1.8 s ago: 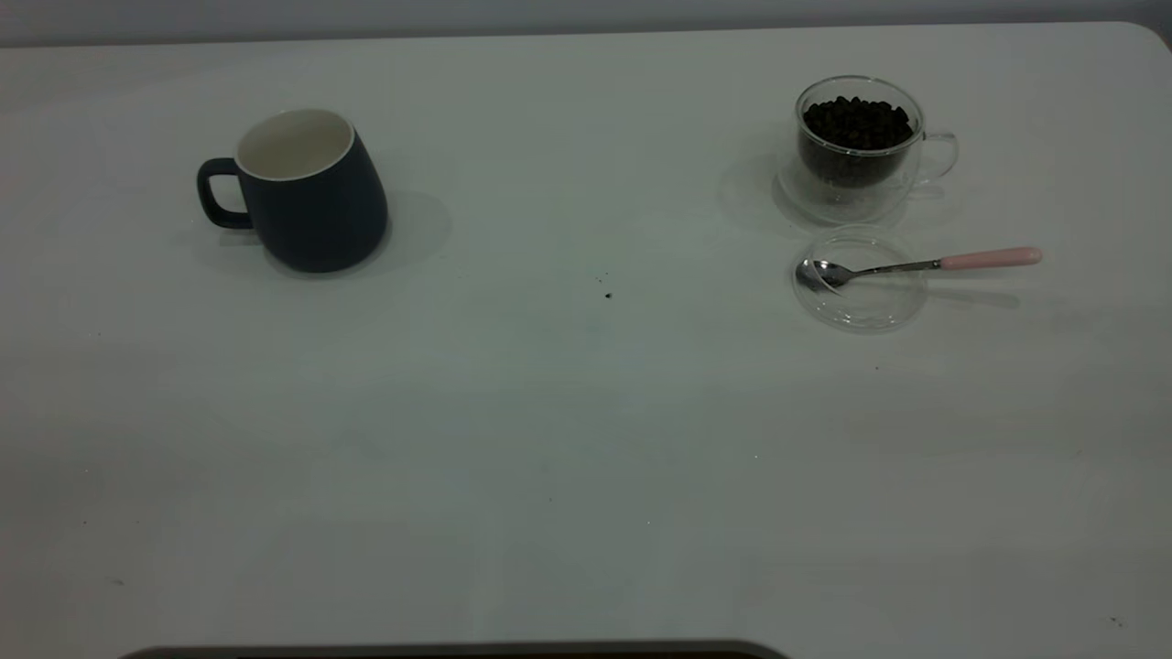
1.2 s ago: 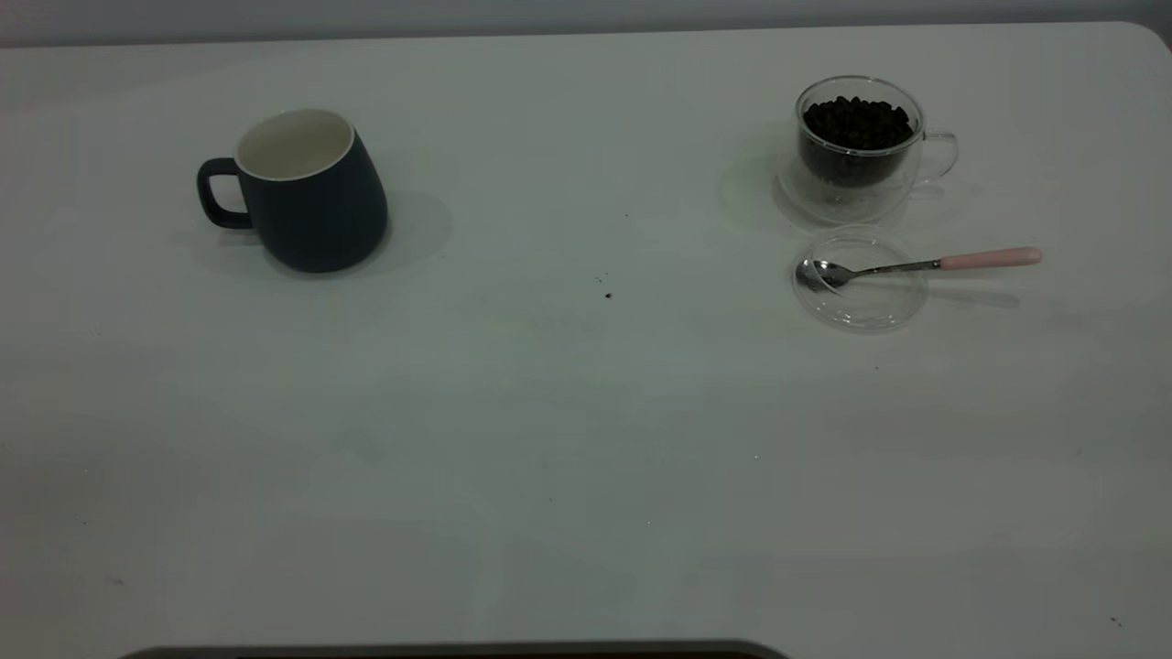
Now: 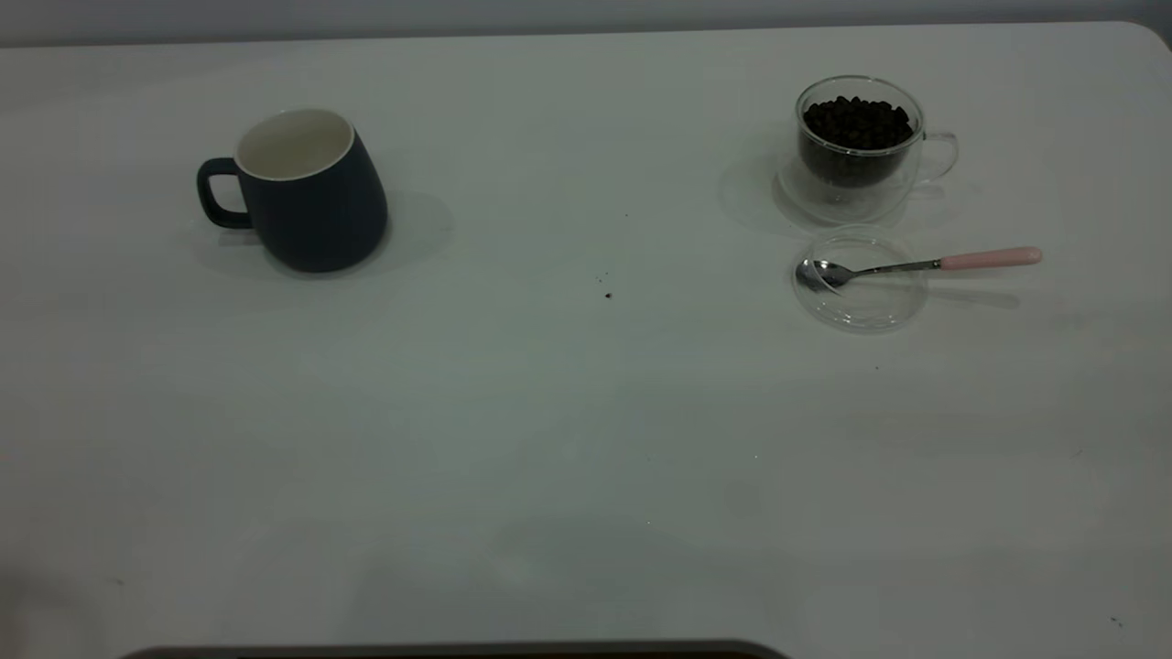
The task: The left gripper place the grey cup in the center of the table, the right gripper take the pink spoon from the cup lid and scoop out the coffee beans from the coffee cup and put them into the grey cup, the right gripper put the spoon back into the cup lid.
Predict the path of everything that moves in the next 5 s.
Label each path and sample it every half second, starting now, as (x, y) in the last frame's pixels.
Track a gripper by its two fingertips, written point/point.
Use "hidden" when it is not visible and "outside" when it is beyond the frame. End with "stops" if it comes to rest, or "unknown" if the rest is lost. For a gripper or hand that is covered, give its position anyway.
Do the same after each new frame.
dark grey mug: (302, 190) (302, 190) (302, 190) (302, 190) (302, 190) (320, 191) (449, 203) (506, 200) (537, 198) stops
robot's left gripper: outside outside (64, 44)/(86, 97) (194, 103)/(199, 162) (207, 120)/(210, 179) (257, 153)/(256, 213) (384, 165)/(385, 227) (471, 154)/(489, 216) outside/(335, 4) outside outside

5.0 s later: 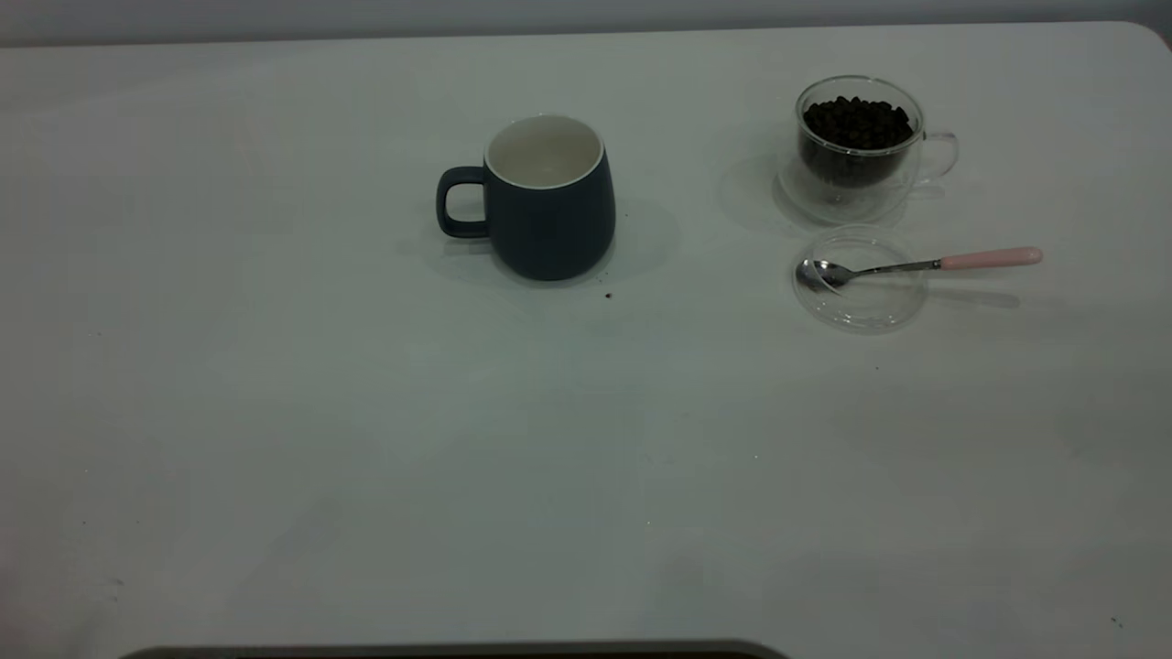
robot's right gripper: outside outside outside outside outside outside outside (1060, 85)/(1136, 147) (988, 219)/(1047, 278) (976, 237)/(1028, 291) (973, 239)/(1025, 285)

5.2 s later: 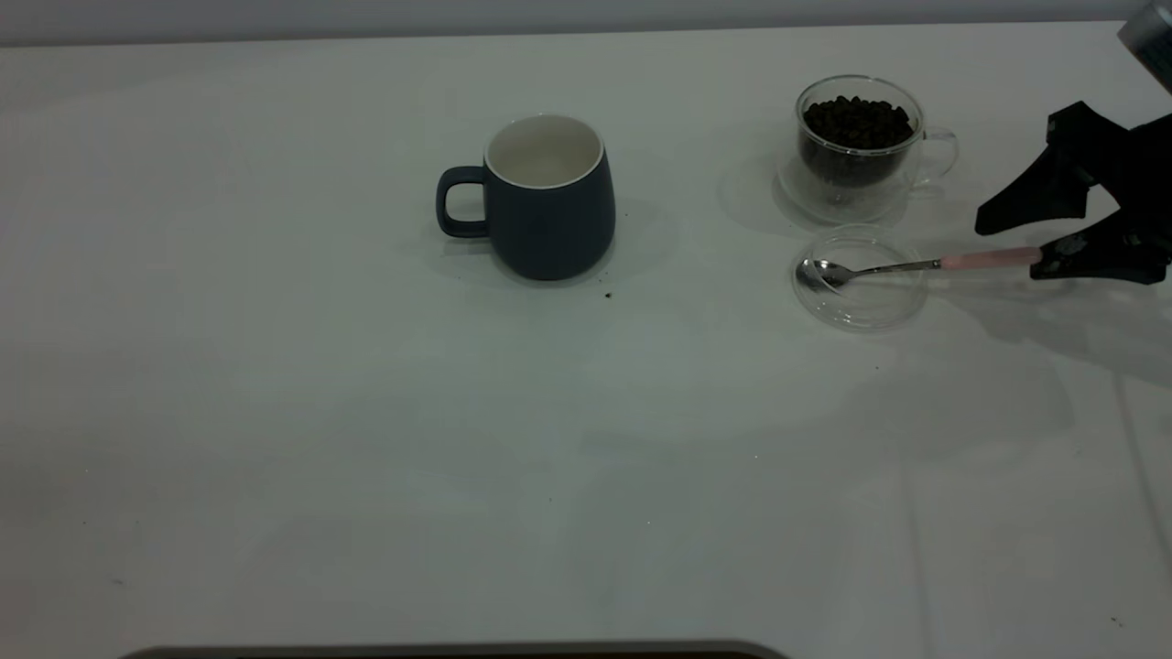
pink-handled spoon: (917, 267) (914, 265) (911, 262) (908, 252) (908, 234) (929, 186) (950, 138) (967, 96) (951, 104) stops
clear glass lid: (861, 280) (857, 278) (854, 277) (842, 272) (830, 267) stops
robot's right gripper: (974, 227)/(1026, 271) (971, 239)/(1022, 281) (950, 241)/(996, 281) (946, 234)/(977, 265) (969, 238)/(978, 245) (1047, 63)/(1057, 70) (1041, 61)/(1052, 67) (1012, 94)/(1022, 100) (986, 108)/(994, 116) (973, 120)/(979, 131) (995, 103)/(1000, 116)

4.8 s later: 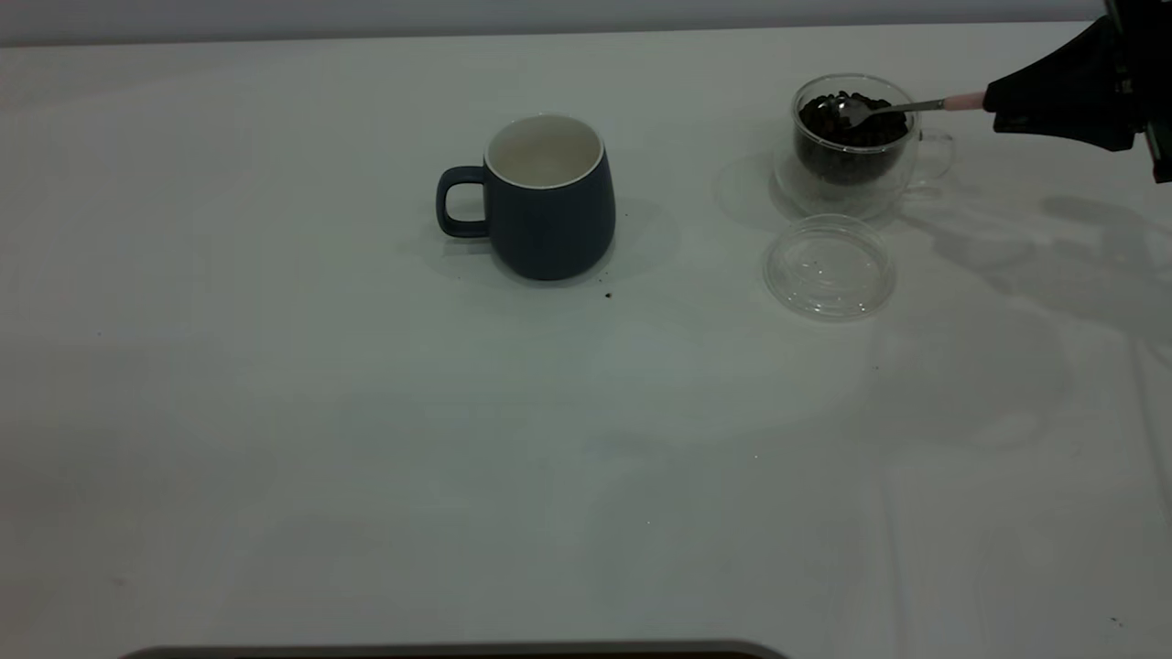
pink-handled spoon: (943, 104) (960, 107) (975, 112) (975, 124) (973, 119) (969, 107) (972, 97) (954, 73) (856, 62) (759, 51) (698, 83)
robot's right gripper: (985, 109)/(991, 121) (1008, 98)/(1012, 112) (1025, 115)/(1030, 128) (1018, 128)/(1024, 141) (1018, 121)/(1022, 135) (1017, 106)/(1021, 121) (1021, 97)/(1024, 113) (1019, 75)/(1021, 92) (993, 50)/(993, 68) (831, 38)/(833, 55) (742, 81)/(747, 97)

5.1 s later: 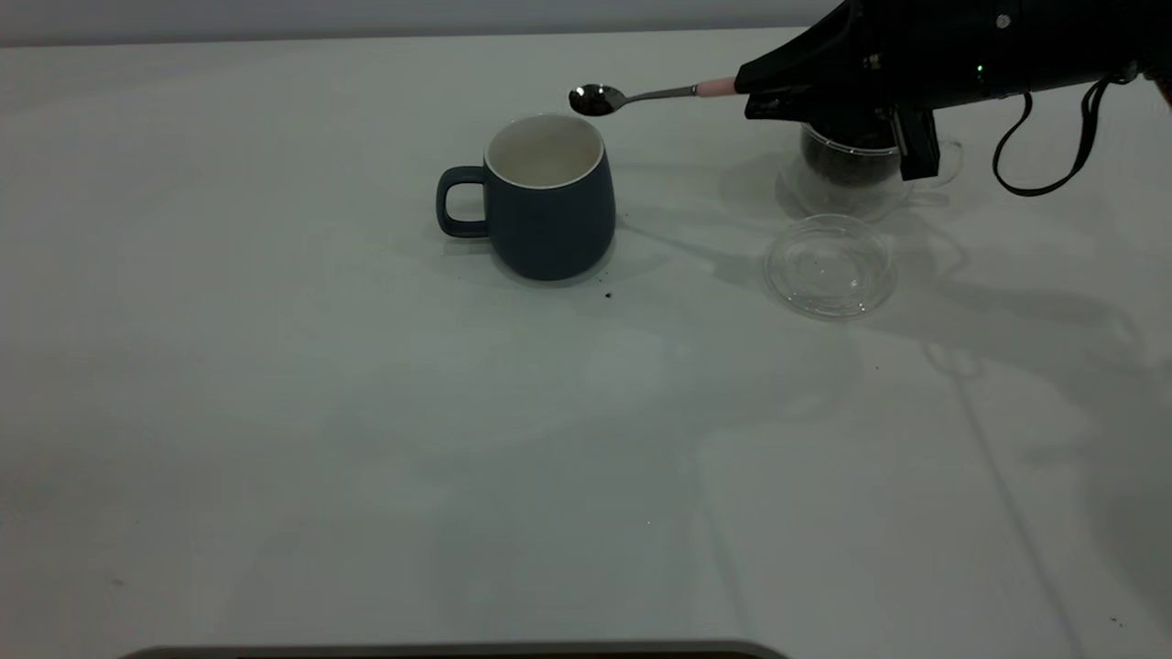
pink-handled spoon: (692, 92) (675, 102) (755, 24) (877, 160) (919, 230) (908, 248) (905, 257) (908, 267) (929, 295) (934, 318) (934, 318)
robot's right gripper: (740, 88)/(745, 103) (726, 110)/(733, 115) (806, 37)/(814, 47) (990, 149)/(996, 165) (958, 231)/(963, 245) (946, 253)/(951, 266) (935, 251)/(946, 280) (935, 227)/(974, 299) (994, 175)/(1044, 232) (1029, 96)/(1081, 146) outside

